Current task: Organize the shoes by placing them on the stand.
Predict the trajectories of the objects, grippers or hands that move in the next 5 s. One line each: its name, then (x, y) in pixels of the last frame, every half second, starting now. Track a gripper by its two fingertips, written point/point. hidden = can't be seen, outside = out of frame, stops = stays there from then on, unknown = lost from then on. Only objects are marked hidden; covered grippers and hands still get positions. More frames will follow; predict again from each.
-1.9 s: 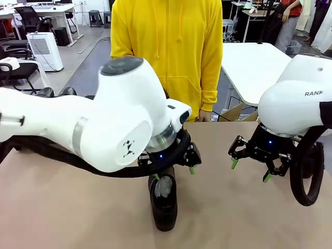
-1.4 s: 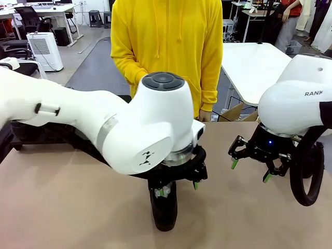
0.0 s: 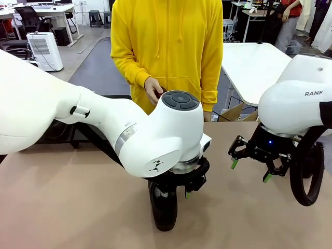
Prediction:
black leather shoe: (163, 194) (163, 194) (155, 161) (100, 123) (88, 113) (87, 111) (88, 112) stops
robot's left gripper: (187, 196)/(174, 196) (176, 196)/(175, 196) (178, 160)/(176, 160) (107, 125)/(106, 125) (97, 113)/(96, 113) (93, 111)/(92, 111) (96, 111)/(95, 111) (101, 113)/(93, 111) (106, 105)/(86, 103) (108, 109)/(85, 107) (108, 109)/(86, 106)

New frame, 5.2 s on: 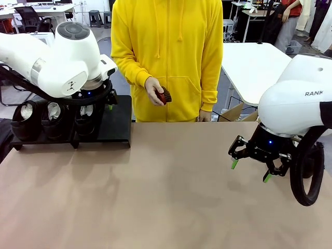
black leather shoe: (293, 152) (293, 152) (293, 152) (293, 152) (293, 152) (293, 152) (293, 152) (292, 152) (292, 151) (279, 142) (266, 133)
robot's left gripper: (112, 107)/(89, 105) (123, 109)/(96, 113) (119, 111)/(92, 118) stops
robot's right gripper: (263, 181)/(234, 167) (264, 180)/(235, 167) (281, 160)/(252, 157) (295, 140)/(269, 143) (295, 139)/(270, 144) (296, 146)/(273, 152) (292, 150)/(270, 155) (291, 155)/(275, 158) (288, 156)/(284, 157) (290, 155)/(288, 155) (254, 134)/(252, 134)

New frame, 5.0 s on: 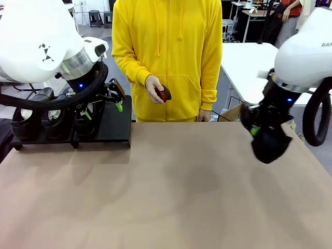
black leather shoe: (266, 133) (222, 154) (212, 168) (203, 178) (191, 184) (184, 188) stops
robot's left gripper: (120, 110)/(93, 116) (120, 110)/(93, 116) (120, 110)/(93, 116) (120, 110)/(93, 116) (120, 110)/(93, 116) (120, 110)/(93, 116) (120, 110)/(93, 116) (120, 110)/(93, 116) (120, 110)/(93, 116) (120, 110)/(93, 116) (147, 133)/(119, 145)
robot's right gripper: (254, 134)/(252, 134) (206, 162)/(204, 162) (206, 168)/(204, 168) (188, 182)/(186, 181) (183, 183)/(176, 181) (187, 179)/(167, 174) (191, 179)/(165, 172) (191, 179)/(165, 172) (194, 169)/(167, 162) (245, 160)/(220, 145) (276, 162)/(253, 140)

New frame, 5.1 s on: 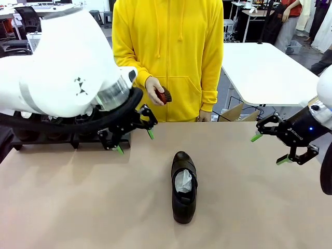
black leather shoe: (184, 188) (184, 188) (184, 188) (184, 188) (184, 188) (184, 188) (183, 184) (175, 168) (168, 151) (148, 132) (134, 125)
robot's left gripper: (152, 138)/(124, 151) (155, 146)/(126, 157) (172, 178)/(141, 177) (182, 188)/(152, 185) (185, 189)/(156, 188) (183, 191)/(155, 191) (179, 190)/(163, 191) (177, 192)/(174, 192) (176, 187)/(175, 187) (135, 129)/(134, 129) (126, 132)/(124, 132)

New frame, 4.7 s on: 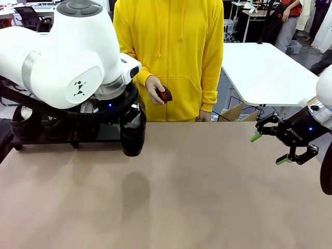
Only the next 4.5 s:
black leather shoe: (133, 122) (135, 126) (123, 106) (120, 109) (117, 112) (115, 113) stops
robot's left gripper: (125, 129)/(123, 129) (125, 131)/(124, 131) (116, 112)/(115, 112) (103, 111)/(102, 111) (110, 114)/(109, 114) (109, 112)/(104, 113) (113, 104)/(96, 105) (111, 96)/(86, 101) (115, 100)/(90, 104) (115, 99)/(90, 102)

